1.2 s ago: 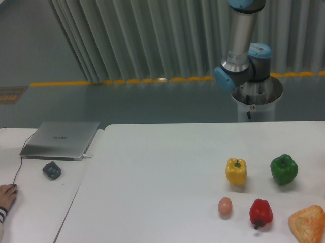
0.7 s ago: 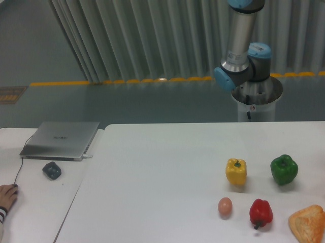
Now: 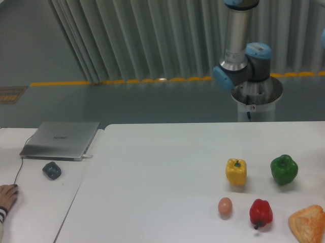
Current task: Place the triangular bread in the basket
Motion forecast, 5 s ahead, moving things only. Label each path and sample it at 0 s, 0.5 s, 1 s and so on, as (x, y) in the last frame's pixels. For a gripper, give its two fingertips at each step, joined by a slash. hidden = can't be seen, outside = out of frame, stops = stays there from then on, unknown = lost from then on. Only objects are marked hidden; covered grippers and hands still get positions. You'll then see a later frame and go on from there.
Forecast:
gripper: outside outside outside/(318, 152) outside/(311, 180) outside/(291, 199) outside/(293, 203) outside/(296, 211) outside/(297, 213) outside/(298, 214) (322, 223)/(312, 219) (322, 221)/(319, 220)

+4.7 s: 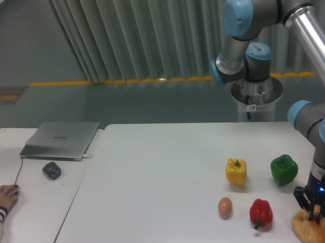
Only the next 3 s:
gripper: (319, 222)/(316, 220) outside/(324, 218) outside outside outside outside outside

